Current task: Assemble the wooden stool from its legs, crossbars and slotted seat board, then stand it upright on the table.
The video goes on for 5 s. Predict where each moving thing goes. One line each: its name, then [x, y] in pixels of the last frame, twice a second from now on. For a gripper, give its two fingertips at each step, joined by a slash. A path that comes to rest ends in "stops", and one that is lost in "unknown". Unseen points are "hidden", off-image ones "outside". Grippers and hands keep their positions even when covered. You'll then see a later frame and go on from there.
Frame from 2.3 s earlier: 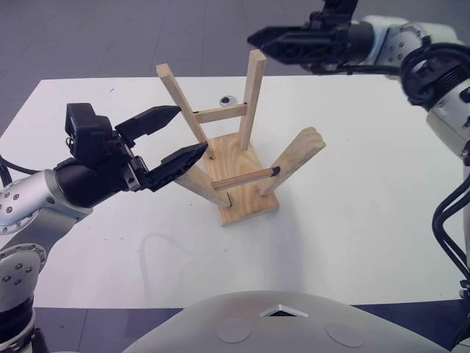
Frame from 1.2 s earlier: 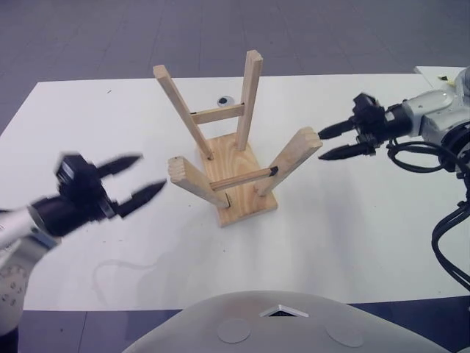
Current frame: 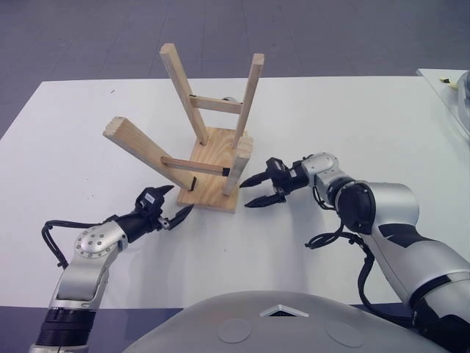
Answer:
wooden stool: [203, 138] [219, 135] [228, 133] [229, 133] [229, 133] [229, 133] [229, 133] [229, 132] [230, 128] stops
left gripper: [174, 186]/[194, 205] [192, 176]/[214, 195] [148, 139]/[178, 159] [149, 105]/[183, 126] [166, 74]/[202, 95] [171, 27]/[213, 45] [161, 23]/[206, 30] [152, 83]/[188, 86] [85, 148]/[123, 137] [90, 160]/[126, 150] [142, 138]/[174, 137]
right gripper: [239, 186]/[245, 205] [260, 91]/[248, 105] [279, 14]/[266, 17] [265, 26]/[252, 32] [242, 59]/[228, 72] [234, 50]/[222, 60] [251, 24]/[241, 24] [264, 69]/[251, 69] [322, 91]/[304, 92] [330, 102]/[310, 107] [306, 106]/[286, 117]

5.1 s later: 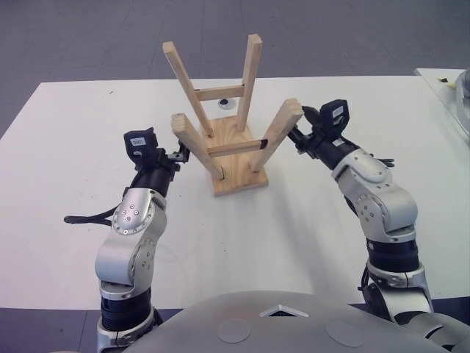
wooden stool: [232, 126] [235, 124] [235, 126] [236, 127] [235, 123] [234, 123] [234, 123] [234, 123] [248, 112] [256, 105] [254, 103]
left gripper: [152, 134]/[184, 135] [60, 7]/[112, 12] [177, 59]/[212, 55] [149, 69]/[182, 64] [102, 88]/[132, 78] [105, 101]/[133, 90] [102, 98]/[131, 87] [98, 96]/[128, 85] [102, 91]/[131, 80] [112, 97]/[140, 92] [134, 118]/[158, 127]
right gripper: [301, 107]/[281, 119] [333, 10]/[309, 9] [268, 52]/[248, 58] [275, 50]/[258, 54] [282, 42]/[273, 43] [290, 52]/[280, 58] [294, 68]/[286, 79] [298, 85]/[292, 101] outside outside outside

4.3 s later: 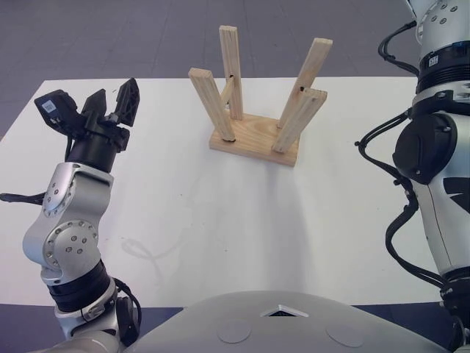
wooden stool: [257, 105] [255, 104] [252, 103] [243, 111] [230, 126] [223, 145] [224, 155] [223, 160] stops
left gripper: [104, 89]/[133, 78] [125, 110]/[151, 113] [146, 130]/[169, 148] [157, 143]/[178, 169] [161, 151]/[180, 180] [180, 156]/[196, 169] [187, 163]/[196, 162] [198, 154]/[201, 156] [170, 160]/[172, 165] [155, 188]/[164, 203] [168, 199]/[179, 220]
right gripper: outside outside [283, 126]/[270, 149] [278, 131]/[267, 151] [270, 140]/[261, 154] [269, 148]/[261, 159] [264, 150]/[258, 151] [259, 151]/[254, 145] [286, 164]/[282, 159] [292, 180]/[295, 192] [281, 189]/[281, 213]

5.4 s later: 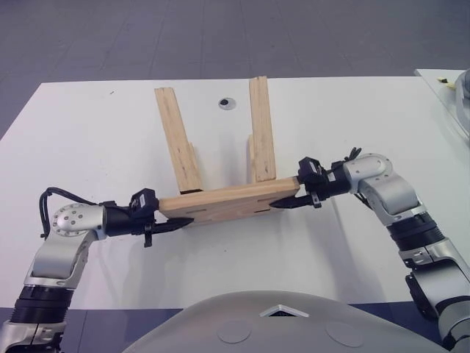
wooden stool: [224, 164] [208, 92] [210, 81] [212, 70] stops
left gripper: [187, 206]/[194, 219] [147, 83]/[153, 76] [135, 73]/[142, 70] [124, 63]/[132, 64] [118, 89]/[130, 85] [113, 123]/[129, 114] [109, 158]/[128, 142] [103, 159]/[124, 141] [99, 159]/[121, 139] [102, 152]/[123, 135] [110, 144]/[126, 132]
right gripper: [271, 190]/[269, 204] [269, 86]/[264, 78] [262, 70]/[257, 59] [255, 54]/[250, 39] [261, 76]/[253, 66] [270, 107]/[257, 105] [279, 138]/[261, 143] [297, 119]/[276, 120] [312, 106]/[287, 103] [308, 114]/[284, 112] [303, 118]/[285, 118]

